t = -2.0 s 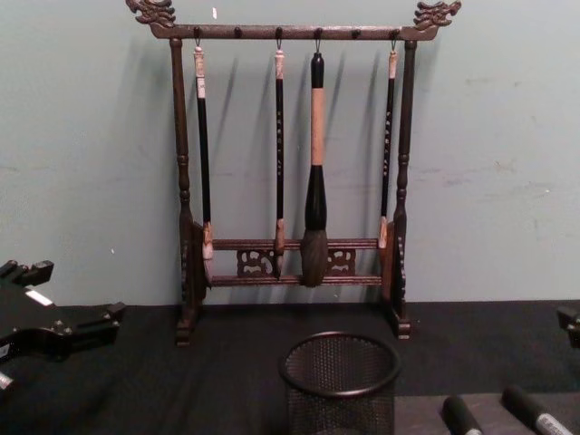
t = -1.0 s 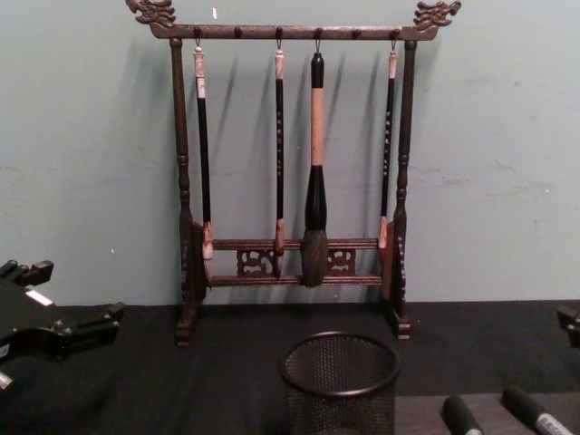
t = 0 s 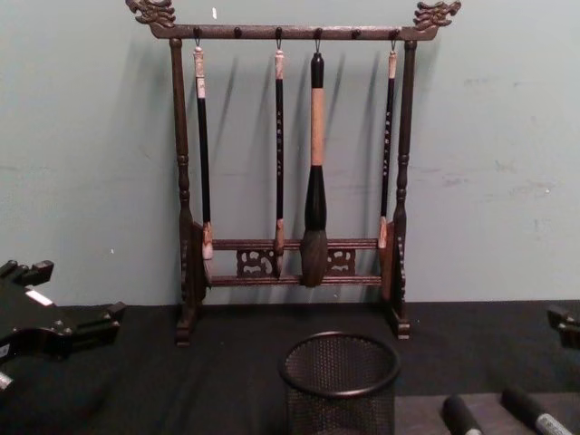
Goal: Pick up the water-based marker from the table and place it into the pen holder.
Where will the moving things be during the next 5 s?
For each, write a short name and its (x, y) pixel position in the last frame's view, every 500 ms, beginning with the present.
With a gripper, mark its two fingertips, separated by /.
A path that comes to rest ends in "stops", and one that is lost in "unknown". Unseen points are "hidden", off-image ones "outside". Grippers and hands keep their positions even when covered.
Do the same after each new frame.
robot's right gripper: (558, 314)/outside (535, 337)/outside (525, 366)/outside (505, 403)/(566, 365) (511, 424)/(571, 388) (511, 432)/(571, 400) outside/(572, 409) outside/(573, 411) (519, 433)/(563, 413) (535, 428)/(552, 420) (538, 427)/(551, 421)

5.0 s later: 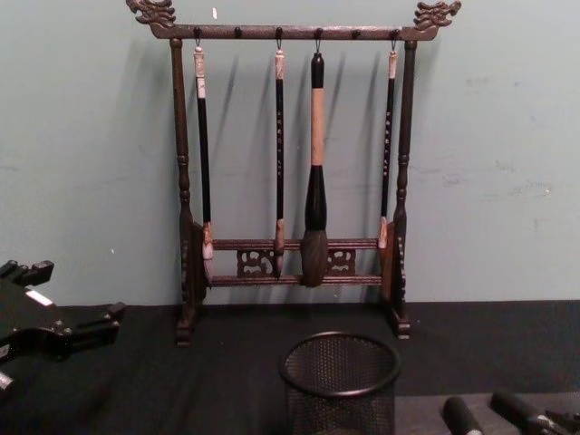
grey marker with black cap: (534, 421) (532, 398) (530, 375) (527, 347) (524, 312) (485, 266) (419, 260) (351, 256) (309, 260) (285, 262) (278, 265)
robot's right gripper: (538, 427)/(551, 421) (536, 415)/(550, 409) (528, 386)/(541, 380) (535, 352)/(548, 346) (532, 326)/(545, 319) (489, 274)/(502, 268) (416, 264)/(429, 260) (349, 258)/(362, 253) (304, 267)/(317, 261) (279, 268)/(292, 261) (276, 269)/(289, 263)

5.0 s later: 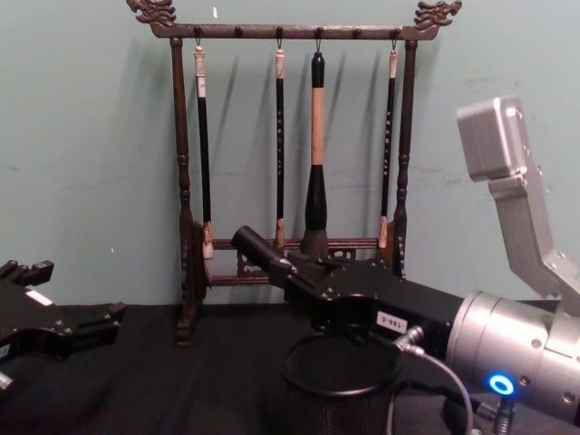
grey marker with black cap: (278, 265) (321, 375) (310, 377) stops
robot's right gripper: (276, 269)/(289, 263) (262, 274)/(298, 256) (251, 280)/(311, 252) (254, 279)/(313, 250) (281, 271)/(342, 244) (350, 272)/(416, 254) (404, 297)/(474, 279) (435, 335)/(507, 317) (438, 392)/(508, 373) (431, 430)/(499, 406) outside/(495, 415)

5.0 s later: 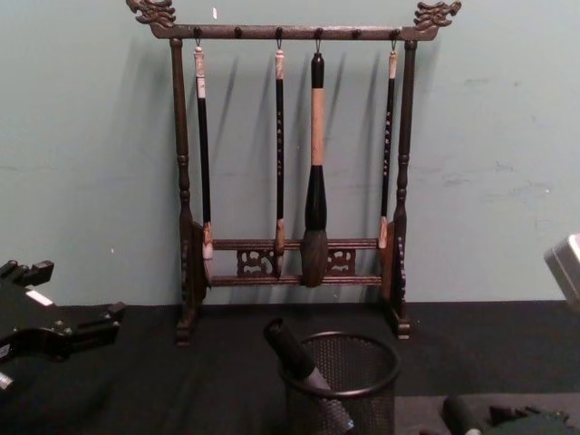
grey marker with black cap: (469, 428) (469, 430) (469, 430) (464, 430) (463, 430) (462, 429) (469, 408) (482, 365) (485, 346) (472, 322) (448, 297)
robot's right gripper: outside/(495, 415) outside/(494, 419) outside/(487, 420) (450, 433)/(473, 426) (454, 433)/(471, 427) (452, 432)/(469, 426) (455, 407)/(472, 400) (468, 361)/(486, 354) (471, 347)/(488, 340) (457, 323)/(475, 315) (431, 294)/(448, 286)

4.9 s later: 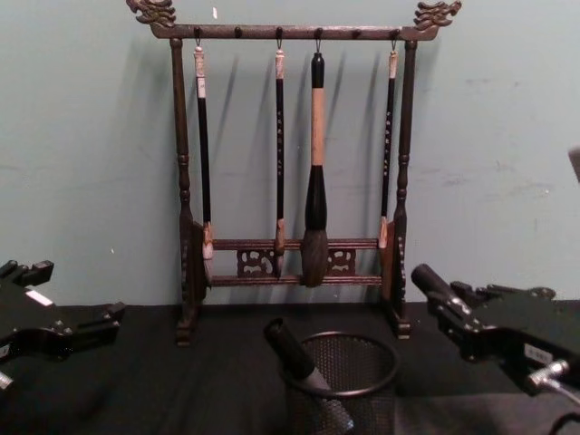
grey marker with black cap: (454, 302) (422, 278) (374, 263) (336, 256) (314, 260) (293, 263) (326, 347) (334, 368) stops
robot's right gripper: (438, 302)/(454, 294) (403, 277)/(419, 268) (356, 262)/(372, 254) (315, 254)/(331, 245) (286, 261)/(302, 252) (276, 263)/(292, 253) (265, 269)/(301, 247) (252, 278)/(316, 239) (261, 274)/(326, 236) (304, 260)/(372, 229) (372, 267)/(442, 241)

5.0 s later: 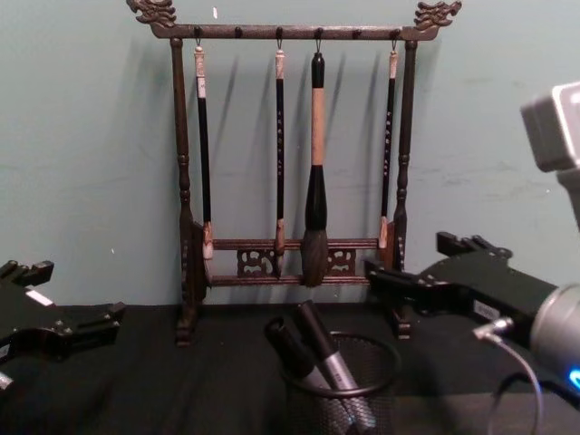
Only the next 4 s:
robot's right gripper: (372, 267)/(442, 241) (415, 295)/(485, 272) (428, 321)/(499, 300) (433, 325)/(504, 305) stops

